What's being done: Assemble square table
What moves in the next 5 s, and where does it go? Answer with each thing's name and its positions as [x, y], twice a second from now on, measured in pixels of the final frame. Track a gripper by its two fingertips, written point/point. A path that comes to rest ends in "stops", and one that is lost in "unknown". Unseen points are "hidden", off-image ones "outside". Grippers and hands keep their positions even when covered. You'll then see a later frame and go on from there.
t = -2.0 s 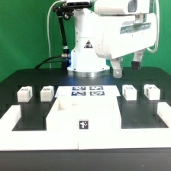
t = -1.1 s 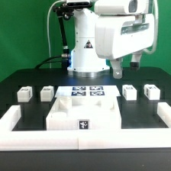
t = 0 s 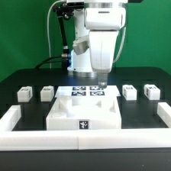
white square tabletop: [84, 113] [84, 113] [84, 113] [84, 113] [84, 112] [83, 112] [82, 112] [87, 112] [105, 114] [116, 114] [131, 117]
gripper: [103, 87]/[104, 79] [101, 88]/[102, 80] [92, 91]/[94, 83] [91, 95]/[93, 87] [93, 106]/[95, 96] [93, 105]/[94, 98] [93, 102]/[94, 101] [93, 102]/[93, 101] [104, 104]/[104, 103] [111, 104]/[110, 103] [131, 107]/[130, 106]

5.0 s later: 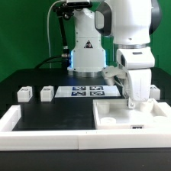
gripper: [131, 107]/[130, 106] [133, 109]/[132, 108] [133, 111]/[131, 105] [134, 113]/[130, 103] [132, 106]/[130, 97] [140, 87]/[145, 82] [138, 88]/[147, 82] [143, 85]/[162, 82] [146, 84]/[169, 82] [145, 86]/[167, 83] [141, 85]/[163, 83]

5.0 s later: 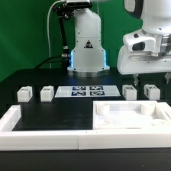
white table leg with tags: [152, 92] [152, 92] [152, 92] [152, 92] [152, 92] [152, 92] [152, 92] [149, 90] [146, 81] [143, 77] [144, 73]
gripper: [141, 85]/[163, 83] [144, 85]/[165, 82] [144, 84]/[165, 81] [144, 87]/[164, 85] [140, 90]/[160, 88] [140, 90]/[161, 90] [142, 90]/[158, 90] [146, 90]/[155, 90] [142, 80]/[151, 79] [139, 75]/[149, 74] [137, 71]/[148, 70]

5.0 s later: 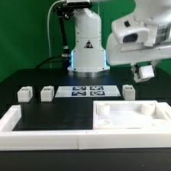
white table leg with tags: [144, 73] [145, 69] [148, 71] [153, 74] [160, 83] [161, 87] [167, 88] [165, 94] [163, 103] [164, 107] [164, 108]
gripper: [137, 71]/[148, 70] [137, 67]/[148, 65] [142, 63]/[154, 61] [145, 70]/[157, 68] [152, 79]/[164, 78] [152, 83]/[165, 81] [157, 84]/[169, 82] [155, 90]/[168, 88] [153, 97]/[166, 96] [154, 103]/[166, 101] [154, 104]/[168, 102]

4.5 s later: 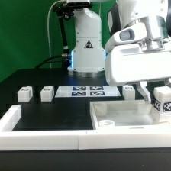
gripper: [154, 103]/[166, 101] [154, 104]/[168, 102] [147, 105]/outside [147, 97]/outside [148, 90]/outside [150, 95]/outside [153, 93]/outside [154, 96]/outside [154, 99]/outside [158, 98]/[169, 95] [157, 97]/outside

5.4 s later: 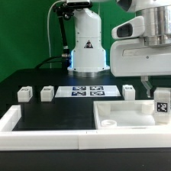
gripper: [157, 97]/outside [156, 96]/outside [155, 95]/outside [152, 99]/outside [155, 101]/outside [156, 101]/outside [161, 100]/outside [158, 99]/outside [157, 98]/outside [158, 98]/outside [151, 98]/outside

